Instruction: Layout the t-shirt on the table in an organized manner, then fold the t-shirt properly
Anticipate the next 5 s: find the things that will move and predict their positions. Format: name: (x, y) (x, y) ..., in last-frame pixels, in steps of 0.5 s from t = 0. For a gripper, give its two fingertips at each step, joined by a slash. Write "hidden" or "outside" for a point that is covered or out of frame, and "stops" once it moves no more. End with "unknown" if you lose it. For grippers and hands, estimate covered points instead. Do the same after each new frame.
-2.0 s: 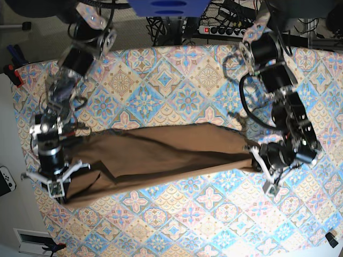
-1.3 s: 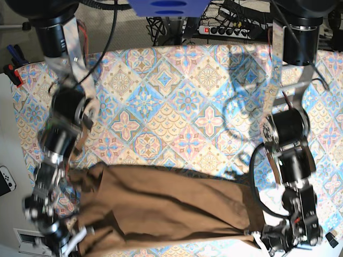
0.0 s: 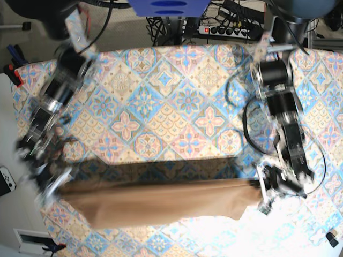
brown t-shirt: (158, 202) (163, 160) (156, 147) (148, 134) (148, 132) (148, 130) (147, 129) (149, 134) (152, 140) (153, 138) (153, 136)
robot's left gripper: (269, 190)/(268, 189) (256, 124)/(255, 124) (249, 94)/(249, 93) (243, 83)/(243, 83) (240, 75)/(239, 74) (230, 66)/(229, 66) (220, 69)/(219, 69) (234, 83)/(233, 82) (251, 101)/(250, 100) (257, 102)/(257, 101) (248, 107)/(248, 107)
robot's right gripper: (50, 194)/(49, 194) (56, 133)/(55, 132) (47, 101)/(46, 101) (46, 90)/(46, 89) (47, 85)/(47, 85) (50, 86)/(49, 86) (46, 92)/(46, 92) (47, 99)/(46, 99) (57, 106)/(56, 106) (61, 115)/(60, 115) (60, 118)/(60, 118)

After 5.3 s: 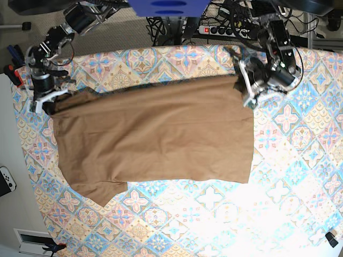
brown t-shirt: (154, 135) (152, 128) (152, 123) (153, 118) (151, 122) (152, 122) (152, 122) (152, 122) (151, 122) (149, 124) (144, 133)
robot's left gripper: (246, 87)/(245, 87) (240, 75)/(240, 74) (241, 61)/(235, 56) (250, 63)/(244, 58) (251, 71)/(246, 64) (267, 69)/(262, 63) (298, 119)/(290, 117) (272, 124)/(266, 124) (255, 148)/(249, 148) (236, 164)/(235, 164) (229, 198)/(229, 198)
robot's right gripper: (50, 107)/(49, 107) (52, 89)/(51, 88) (53, 81)/(44, 79) (53, 81)/(44, 78) (52, 81)/(43, 78) (52, 81)/(43, 79) (54, 82)/(45, 80) (52, 81)/(43, 79) (52, 81)/(43, 79) (52, 81)/(43, 79) (52, 84)/(43, 82)

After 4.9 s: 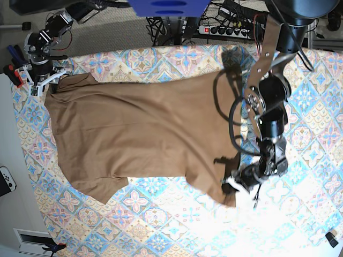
robot's left gripper: (231, 190)/(230, 190) (232, 178)/(231, 178) (248, 173)/(240, 173) (278, 150)/(268, 148) (286, 104)/(277, 103) (261, 97)/(252, 94) (240, 95)/(232, 91) (251, 86)/(243, 85) (228, 90)/(221, 88) (214, 88)/(213, 88) (215, 86)/(215, 86)
robot's right gripper: (52, 84)/(43, 82) (52, 84)/(43, 82) (52, 84)/(43, 82) (52, 84)/(43, 82) (52, 83)/(43, 81) (52, 83)/(43, 81) (52, 83)/(43, 81) (52, 83)/(43, 81) (53, 81)/(43, 79) (53, 81)/(43, 79) (49, 76)/(48, 76)

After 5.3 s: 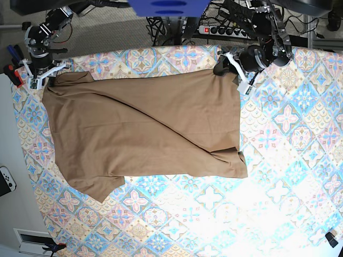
brown t-shirt: (143, 129) (147, 121) (152, 118) (152, 118) (152, 127) (152, 134) (154, 136) (157, 138) (159, 133) stops
robot's left gripper: (219, 76)/(218, 76) (233, 66)/(232, 66) (241, 66)/(241, 66) (242, 67)/(242, 67) (242, 80)/(241, 79) (261, 105)/(261, 105) (261, 110)/(260, 110) (268, 116)/(268, 116) (261, 102)/(260, 102) (269, 97)/(269, 97) (265, 104)/(265, 104)
robot's right gripper: (52, 76)/(44, 75) (54, 77)/(40, 74) (57, 70)/(42, 68) (52, 75)/(36, 73) (47, 74)/(42, 73) (45, 86)/(45, 86) (54, 93)/(54, 93) (54, 97)/(53, 97) (54, 87)/(53, 87) (53, 81)/(52, 81) (53, 81)/(52, 81)

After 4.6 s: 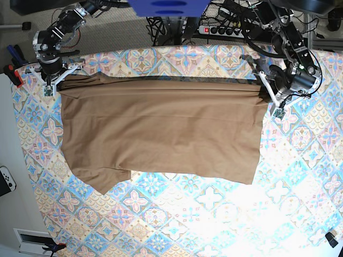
brown t-shirt: (159, 131) (158, 133) (159, 135) (160, 138) (161, 140) (161, 140) (159, 139) stops
robot's left gripper: (269, 98)/(269, 98) (269, 104)/(268, 104) (272, 108)/(271, 108) (264, 114)/(264, 114) (265, 116)/(265, 116) (266, 116)/(265, 116) (263, 111)/(258, 110) (264, 112)/(257, 110) (269, 111)/(262, 109) (262, 121)/(255, 120) (262, 133)/(255, 132)
robot's right gripper: (53, 81)/(52, 81) (53, 81)/(52, 81) (60, 81)/(60, 81) (66, 95)/(66, 95) (66, 99)/(66, 99) (64, 97)/(64, 97) (56, 95)/(55, 95) (61, 103)/(57, 103) (62, 104)/(52, 105) (70, 111)/(60, 114) (74, 121)/(64, 123)

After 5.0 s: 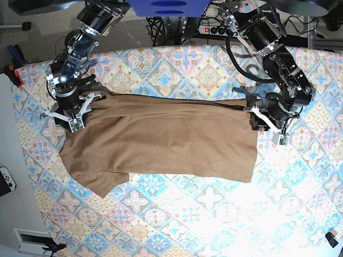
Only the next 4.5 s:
robot's left gripper: (262, 133)/(255, 132) (254, 130)/(248, 130) (259, 136)/(253, 137) (265, 153)/(260, 154) (268, 159)/(262, 160) (277, 138)/(270, 137) (268, 130)/(261, 127) (246, 126)/(240, 122) (229, 119)/(226, 116) (238, 118)/(237, 117)
robot's right gripper: (74, 121)/(64, 123) (78, 131)/(67, 134) (78, 131)/(67, 134) (78, 131)/(67, 134) (71, 128)/(61, 130) (46, 114)/(36, 112) (34, 99)/(24, 96) (25, 86)/(16, 83) (25, 91)/(16, 87) (30, 89)/(21, 85)

